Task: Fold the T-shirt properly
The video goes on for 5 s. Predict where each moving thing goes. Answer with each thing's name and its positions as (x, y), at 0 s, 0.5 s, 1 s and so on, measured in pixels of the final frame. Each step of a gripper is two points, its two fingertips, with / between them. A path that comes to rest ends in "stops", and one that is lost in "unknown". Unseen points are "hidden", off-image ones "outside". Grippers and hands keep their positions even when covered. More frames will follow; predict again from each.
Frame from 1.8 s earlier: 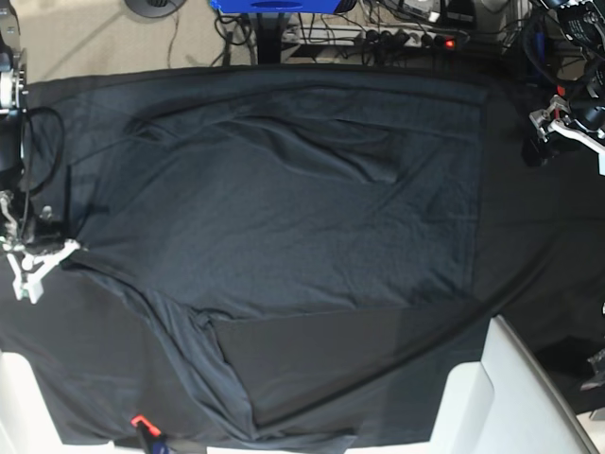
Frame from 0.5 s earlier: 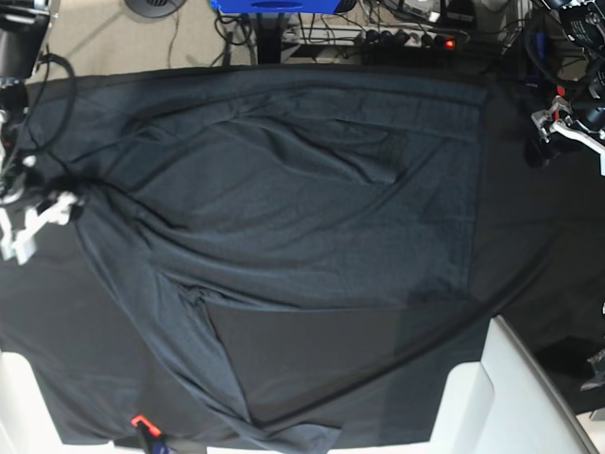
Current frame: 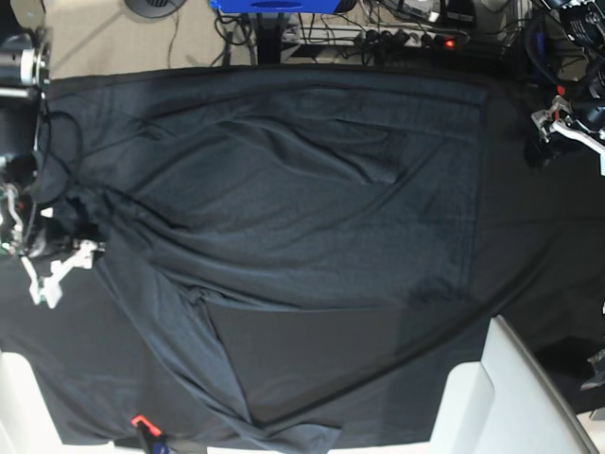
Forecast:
robot's left gripper: (569, 152)/(535, 165) (570, 151)/(536, 164) (569, 152)/(536, 165) (569, 152)/(535, 165) (569, 153)/(535, 165) (569, 153)/(535, 166) (569, 153)/(535, 166) (572, 163)/(534, 173) (512, 216)/(475, 224) (464, 224)/(446, 229) (473, 214)/(472, 214)
robot's right gripper: (98, 258)/(72, 252) (99, 257)/(73, 251) (83, 253)/(82, 253) (82, 261)/(61, 253) (90, 267)/(69, 257) (88, 255)/(73, 248) (93, 257)/(79, 249) (88, 257)/(87, 257) stops

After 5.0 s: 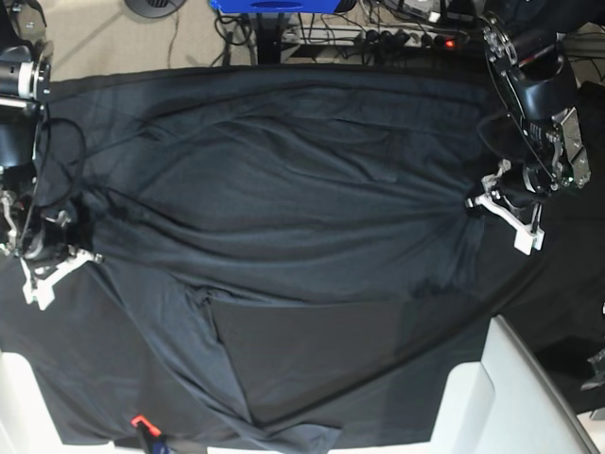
robot's left gripper: (473, 214)/(472, 214) (481, 186)/(481, 186) (513, 183)/(483, 184) (519, 227)/(490, 232) (499, 248)/(473, 261) (486, 258)/(457, 267) (467, 268)/(465, 268) (482, 283)/(481, 283) (500, 312)/(499, 312) (503, 316)/(502, 316) (496, 285)/(495, 285)
robot's right gripper: (86, 262)/(85, 261) (86, 262)/(86, 262) (87, 262)/(86, 261) (86, 262)/(85, 262) (84, 262)/(84, 261) (84, 262)/(84, 261) (84, 262)/(84, 262) (83, 272)/(82, 272) (79, 301)/(78, 301) (74, 301)/(73, 301) (86, 283)/(85, 282)

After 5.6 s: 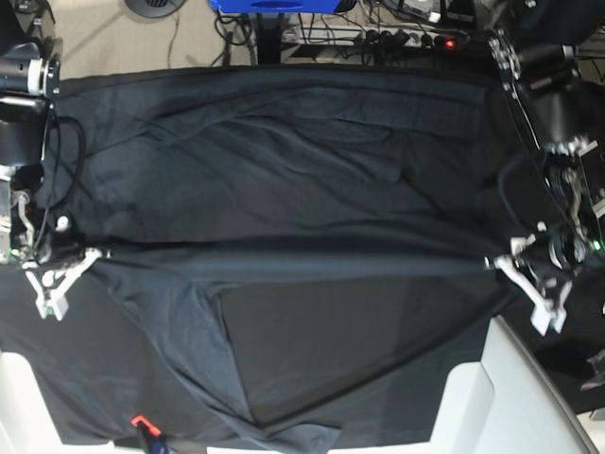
dark navy long-sleeved T-shirt: (267, 195) (261, 186) (257, 178) (254, 172) (254, 165) (254, 161) (252, 161) (252, 161) (252, 160) (252, 160) (254, 165)
robot's left gripper: (504, 286)/(503, 286) (494, 239)/(493, 239) (496, 202)/(494, 201) (491, 180)/(489, 180) (501, 162)/(500, 161) (499, 160)/(498, 159) (490, 154)/(489, 154) (474, 149)/(473, 149) (474, 149)/(473, 149) (480, 156)/(479, 156) (486, 196)/(484, 195)
robot's right gripper: (88, 272)/(87, 272) (86, 258)/(85, 258) (85, 231)/(84, 231) (70, 209)/(69, 209) (66, 195)/(65, 195) (74, 183)/(74, 183) (53, 185)/(52, 184) (53, 183)/(52, 183) (58, 174)/(57, 174) (60, 184)/(59, 184) (56, 222)/(55, 222)

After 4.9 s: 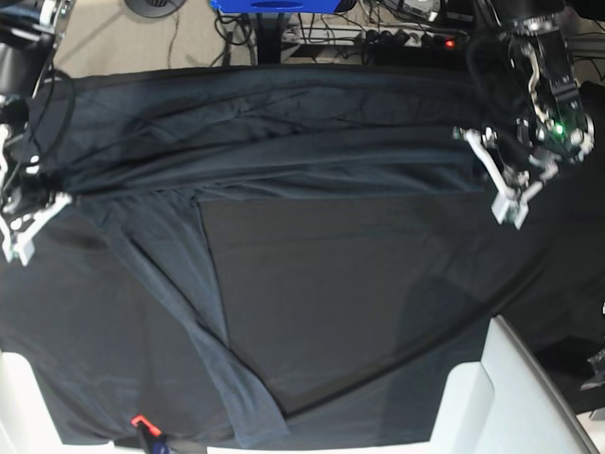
dark navy long-sleeved T-shirt: (252, 161) (260, 180) (261, 189) (262, 196) (262, 192) (262, 191) (258, 182) (255, 172) (253, 166) stops
robot's left gripper: (481, 177)/(479, 176) (497, 250)/(496, 249) (489, 282)/(487, 281) (488, 295)/(486, 294) (488, 289)/(486, 289) (495, 288)/(494, 288) (488, 236)/(486, 236) (482, 214)/(480, 213) (475, 183)/(474, 182) (470, 170)/(468, 169) (452, 178)/(451, 177)
robot's right gripper: (57, 210)/(56, 209) (46, 263)/(45, 263) (64, 287)/(63, 287) (61, 308)/(60, 308) (67, 283)/(67, 283) (73, 283)/(72, 283) (67, 260)/(67, 260) (65, 226)/(64, 226) (70, 195)/(69, 195) stops

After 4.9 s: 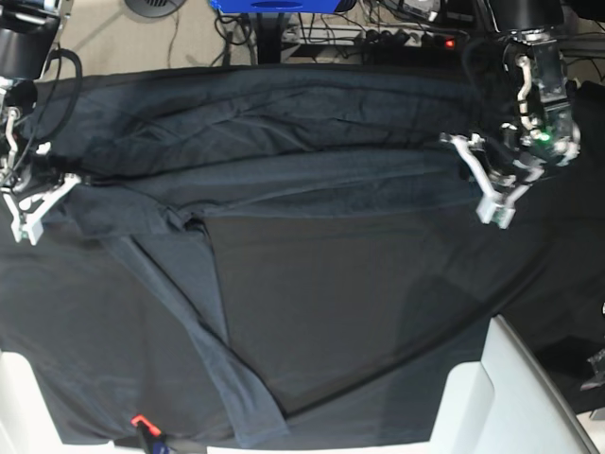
robot's left gripper: (464, 178)/(462, 177) (455, 185)/(454, 184) (447, 180)/(446, 180) (458, 184)/(449, 180) (455, 193)/(455, 193) (444, 181)/(443, 181) (445, 172)/(445, 172) (449, 179)/(449, 179) (482, 172)/(481, 172) (507, 153)/(506, 153) (501, 149)/(500, 149)
robot's right gripper: (65, 193)/(65, 192) (59, 195)/(59, 195) (61, 194)/(60, 194) (54, 198)/(30, 190) (50, 226)/(50, 226) (57, 222)/(57, 222) (50, 219)/(50, 219) (43, 227)/(43, 226) (107, 290)/(90, 290) (163, 298)/(130, 293) (155, 288)/(142, 286)

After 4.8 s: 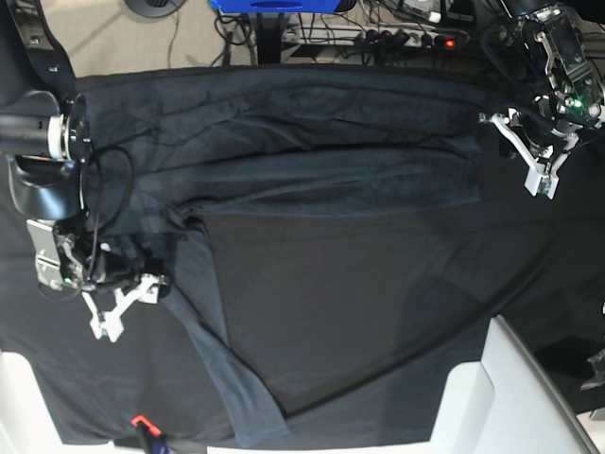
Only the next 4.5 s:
robot's left gripper: (505, 155)/(505, 155) (498, 150)/(497, 150) (499, 158)/(499, 158) (493, 164)/(493, 163) (492, 167)/(492, 167) (492, 167)/(492, 167) (494, 162)/(493, 162) (494, 133)/(493, 133) stops
robot's right gripper: (165, 294)/(132, 289) (149, 288)/(148, 288) (169, 251)/(168, 251) (173, 188)/(172, 189) (178, 143)/(177, 144) (180, 133)/(177, 134) (194, 238)/(158, 247) (212, 287)/(182, 285) (178, 287)/(147, 283) (198, 283)/(190, 282)

